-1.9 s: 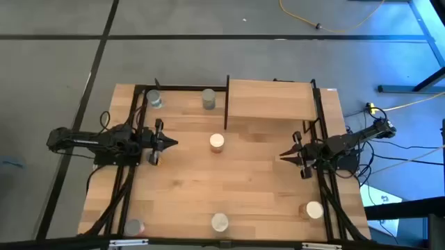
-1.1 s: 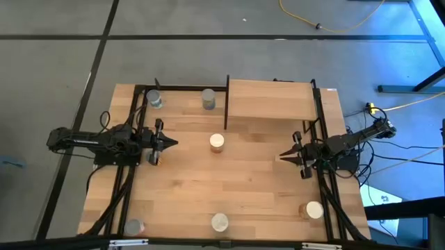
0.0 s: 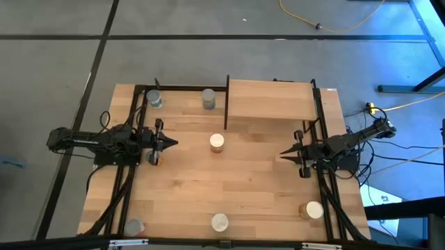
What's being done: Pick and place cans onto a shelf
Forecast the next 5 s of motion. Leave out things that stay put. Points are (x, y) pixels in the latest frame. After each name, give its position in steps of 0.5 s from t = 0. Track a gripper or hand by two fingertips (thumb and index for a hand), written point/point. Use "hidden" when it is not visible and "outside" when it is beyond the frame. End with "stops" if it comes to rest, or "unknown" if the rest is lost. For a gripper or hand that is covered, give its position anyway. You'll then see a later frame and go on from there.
robot's right gripper: (280, 157)/(280, 154) (285, 145)/(284, 142) (282, 139)/(282, 139) (271, 143)/(271, 143) (251, 145)/(251, 141) (227, 145)/(226, 140) (223, 150)/(221, 146) (223, 147)/(221, 143) (222, 147)/(220, 143) stops

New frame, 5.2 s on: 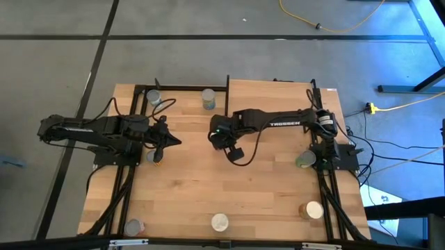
orange can with white lid: (217, 140) (222, 133) (236, 115) (255, 97) (276, 94) (296, 92) (299, 92) stops
passer-by's hand: outside outside outside outside outside outside outside outside (54, 42)/(60, 45) (48, 105)/(57, 105) outside
robot's right gripper: (219, 145)/(219, 145) (225, 135)/(225, 135) (241, 118)/(241, 118) (259, 94)/(259, 94) (287, 84)/(287, 84) (297, 91)/(297, 91) (297, 88)/(297, 88) (302, 86)/(302, 86) (299, 84)/(299, 84) (298, 84)/(298, 84) (295, 86)/(295, 86)

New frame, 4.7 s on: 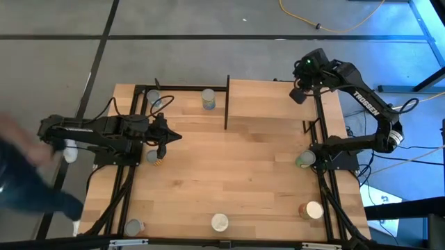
robot's left gripper: (183, 137)/(183, 137) (183, 137)/(183, 137) (183, 137)/(183, 137) (183, 137)/(183, 137) (183, 137)/(183, 137) (183, 137)/(183, 137) (183, 137)/(183, 137) (183, 137)/(183, 137) (183, 137)/(183, 137) (186, 123)/(186, 123) (184, 112)/(184, 112)
robot's right gripper: (298, 83)/(298, 83) (296, 87)/(296, 86) (296, 87)/(296, 87) (296, 88)/(297, 87) (296, 86)/(298, 84) (291, 89)/(291, 89) (292, 89)/(292, 89) (297, 86)/(297, 86) (295, 87)/(295, 87) (284, 83)/(284, 83) (286, 82)/(286, 82)

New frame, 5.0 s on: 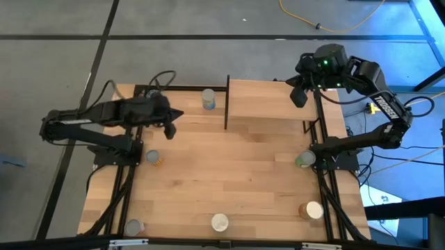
robot's left gripper: (184, 112)/(184, 112) (193, 107)/(193, 108) (198, 101)/(198, 101) (195, 97)/(196, 98) (200, 107)/(200, 108) (205, 105)/(205, 106) (206, 100)/(206, 100) stops

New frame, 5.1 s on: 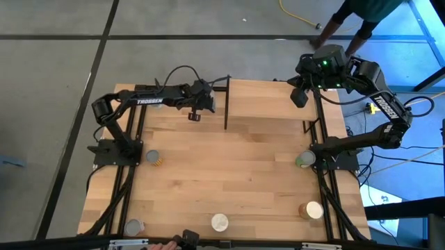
blue and yellow can: (209, 99) (209, 99) (209, 99) (209, 99) (209, 99) (209, 99) (210, 99) (213, 88) (220, 72) (236, 86) (236, 102)
robot's left gripper: (205, 101)/(205, 102) (208, 101)/(207, 101) (207, 100)/(207, 101) (208, 101)/(208, 102) (208, 100)/(208, 101) (208, 100)/(207, 101) (209, 104)/(209, 104) (207, 89)/(207, 89) (215, 72)/(215, 72) (231, 92)/(231, 92) (233, 107)/(233, 107)

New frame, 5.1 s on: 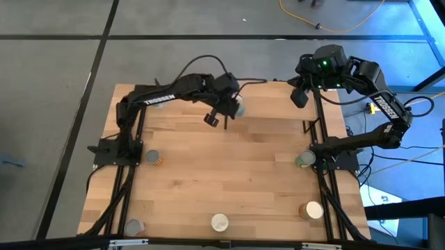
robot's left gripper: (231, 108)/(231, 108) (232, 108)/(232, 108) (231, 104)/(231, 104) (232, 106)/(232, 106) (235, 102)/(235, 102) (235, 101)/(235, 101) (235, 101)/(235, 101) (234, 105)/(234, 105) (236, 102)/(236, 103) (236, 94)/(236, 95) (233, 90)/(233, 91)

